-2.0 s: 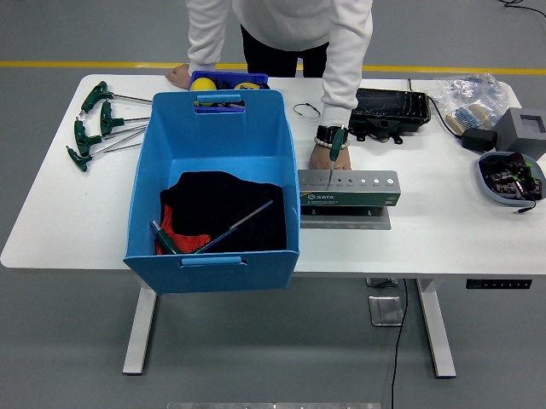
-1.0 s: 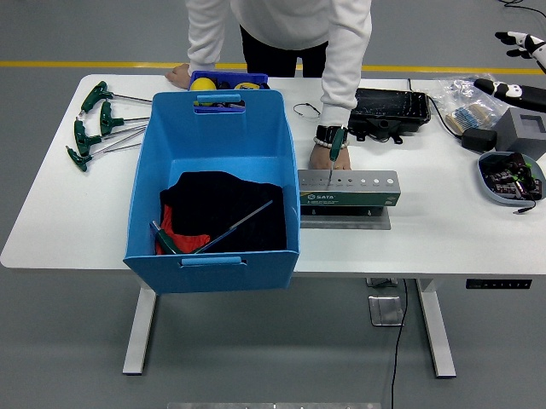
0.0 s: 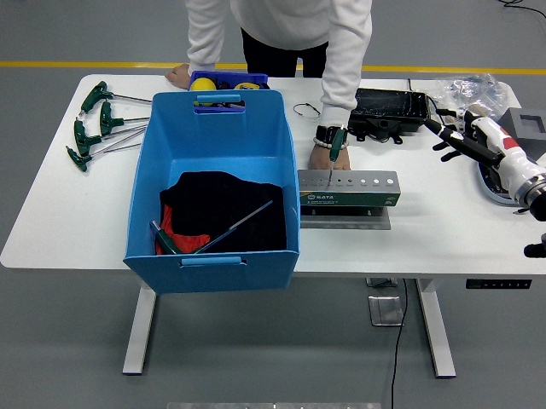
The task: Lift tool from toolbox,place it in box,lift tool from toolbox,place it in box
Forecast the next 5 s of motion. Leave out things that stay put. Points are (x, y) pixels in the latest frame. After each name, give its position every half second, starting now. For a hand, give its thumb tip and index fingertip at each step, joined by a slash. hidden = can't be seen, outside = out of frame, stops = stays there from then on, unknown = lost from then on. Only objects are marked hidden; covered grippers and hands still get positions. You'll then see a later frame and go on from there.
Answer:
green T-handle hex key: (335, 157) (335, 157) (335, 157) (335, 157) (335, 157) (335, 157) (332, 158) (321, 161) (315, 157) (318, 148) (316, 150)
grey and green metal tool rack: (348, 199) (348, 199) (348, 199) (348, 199) (348, 199) (348, 199) (346, 200) (341, 202) (336, 202) stops
right robot hand: (425, 122)/(437, 111) (409, 110)/(390, 130) (384, 122)/(369, 151) (364, 128)/(347, 158) (358, 128)/(339, 158) (356, 124)/(335, 154) (347, 121)/(326, 152) (331, 121)/(312, 152) (329, 114)/(308, 145) (340, 103)/(317, 134) (349, 105)/(323, 136)

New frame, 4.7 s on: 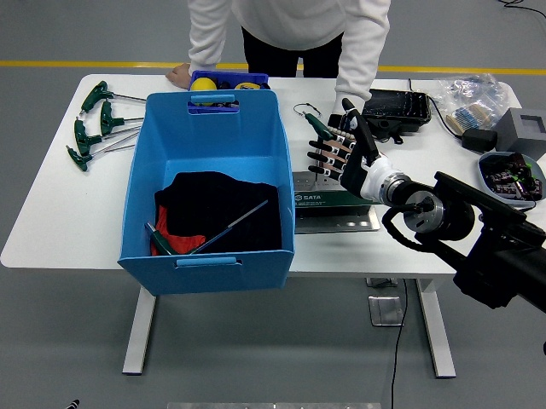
green T-handle hex key: (318, 145) (315, 153) (314, 160) (313, 159) (313, 161) (313, 162) (314, 161) (314, 160) (315, 159) (318, 157) (319, 157)
right robot hand: (345, 100)/(321, 130) (350, 109)/(322, 141) (345, 118)/(318, 151) (342, 118)/(315, 150) (338, 121)/(313, 153) (335, 125)/(313, 157) (337, 128)/(317, 158) (338, 129)/(318, 158) (340, 127)/(320, 156) (351, 120)/(334, 148) (372, 111)/(360, 133)
human hand on the right: (317, 170)/(328, 181) (315, 171)/(326, 182) (308, 173)/(319, 184) (299, 175)/(311, 185) stops

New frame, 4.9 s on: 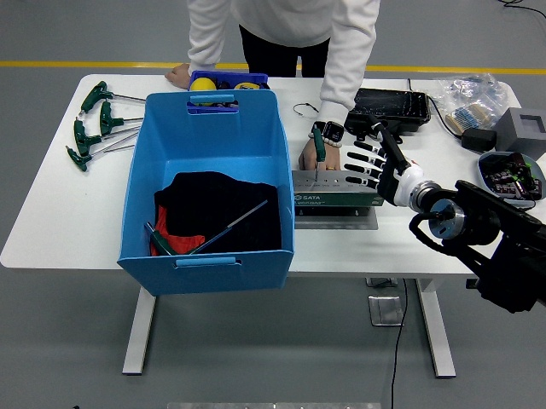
green T-handle hex key: (319, 157) (320, 157) (323, 158) (323, 158) (322, 158) (322, 158) (323, 161) (324, 162) (325, 162) (327, 163) (331, 163)
right robot hand: (368, 116)/(354, 143) (388, 92)/(386, 94) (336, 129)/(336, 88) (302, 190)/(284, 135) (306, 196)/(293, 156) (317, 199)/(310, 164) (319, 204)/(313, 170) (324, 204)/(318, 171) (329, 204)/(325, 172) (331, 205)/(329, 176) (332, 205)/(334, 176)
left robot hand: (77, 406)/(47, 407) outside outside outside (72, 404)/(41, 407) (72, 397)/(39, 407) (70, 393)/(37, 407) (69, 390)/(33, 407) (68, 387)/(32, 405) stops
human hand on the right: (301, 171)/(311, 183) (304, 172)/(314, 183) (307, 173)/(316, 184) (304, 173)/(313, 184) (303, 173)/(312, 184) (303, 173)/(312, 184) (302, 174)/(312, 185) (303, 176)/(312, 186) (305, 176)/(314, 187) (305, 176)/(316, 187) (310, 176)/(322, 187)

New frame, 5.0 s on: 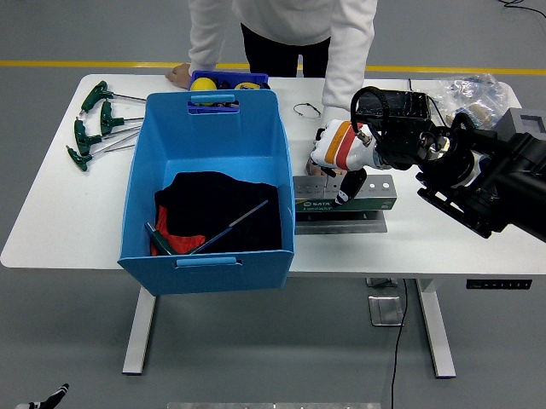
green T-handle hex key: (330, 163) (340, 162) (347, 160) (353, 153) (358, 142) (360, 116) (323, 83) (239, 118) (204, 164) (209, 203) (220, 248)
grey and green metal tool rack: (344, 204) (352, 207) (358, 210) (361, 210) (364, 207) (358, 194) (340, 179) (334, 176) stops
right robot hand: (332, 204)/(334, 176) (336, 205)/(345, 176) (337, 199)/(350, 170) (340, 182)/(356, 158) (345, 165)/(361, 142) (348, 135)/(363, 111) (307, 101)/(326, 71) (221, 141)/(238, 106) (199, 190)/(197, 156) (208, 204)/(186, 170) (213, 200)/(179, 159)
left robot hand: (67, 384)/(30, 403) (67, 386)/(30, 405) (67, 386)/(31, 405) (64, 393)/(29, 407) (59, 399)/(27, 407) outside outside outside (55, 404)/(26, 407) (55, 406)/(26, 407) (61, 405)/(30, 407)
human hand on the left: (195, 86)/(177, 87) (195, 86)/(177, 87) (195, 86)/(177, 87) (195, 85)/(177, 85) (205, 71)/(195, 74) outside outside outside outside outside outside
human hand on the right: (308, 176)/(320, 187) (330, 174)/(347, 187) (344, 172)/(361, 188) (352, 170)/(369, 189) (354, 165)/(370, 185) (346, 155)/(358, 171) (322, 126)/(330, 132) outside outside outside outside

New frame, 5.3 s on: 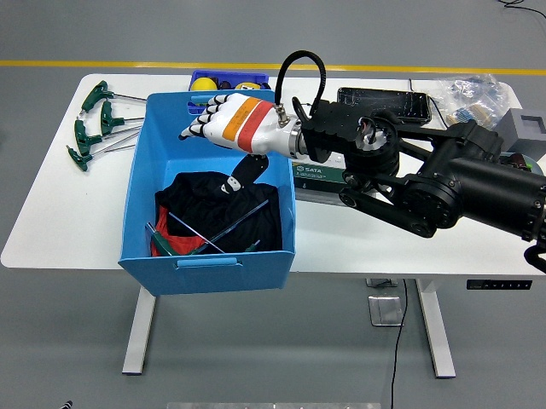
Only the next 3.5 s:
right robot hand: (221, 192)/(180, 137) (219, 174)/(200, 105) (261, 108)/(261, 57) (355, 54)/(344, 16) (452, 14)/(431, 1) (524, 2)/(499, 5) (544, 26)/(541, 34) (544, 36)/(540, 44)

